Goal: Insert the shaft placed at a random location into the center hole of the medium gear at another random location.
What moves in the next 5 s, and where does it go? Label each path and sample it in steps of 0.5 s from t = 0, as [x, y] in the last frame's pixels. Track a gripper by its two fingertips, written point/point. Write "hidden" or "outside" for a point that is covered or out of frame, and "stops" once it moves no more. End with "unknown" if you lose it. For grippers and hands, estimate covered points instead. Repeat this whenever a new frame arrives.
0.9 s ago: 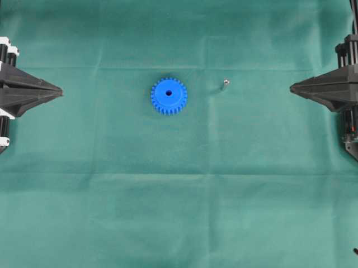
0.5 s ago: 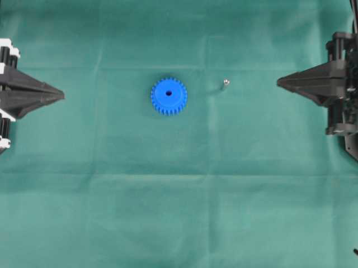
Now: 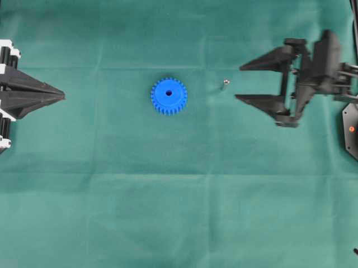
small metal shaft: [225, 84] [225, 84] [225, 84] [225, 84] [224, 78] [224, 75] [203, 77] [181, 79] [170, 84] [168, 83] [168, 88]
right gripper: [239, 69]/[235, 96] [224, 70]/[217, 94] [222, 75]/[218, 90] [221, 80]/[219, 86] [221, 72]/[219, 78] [222, 68]/[220, 75] [199, 70]/[198, 77] [177, 72]/[175, 79] [164, 77]/[163, 84] [162, 76]/[161, 84] [163, 82]/[161, 89]

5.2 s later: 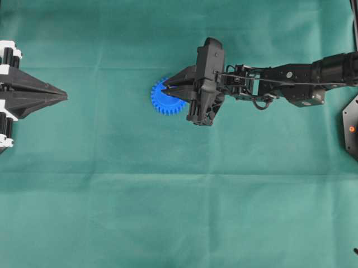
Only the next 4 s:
right gripper: [163, 84]/[161, 91] [163, 85]/[162, 93] [164, 87]/[162, 94] [164, 86]/[162, 94] [164, 78]/[160, 94] [174, 66]/[168, 95] [203, 65]/[197, 95] [232, 64]/[227, 95] [244, 63]/[239, 95]

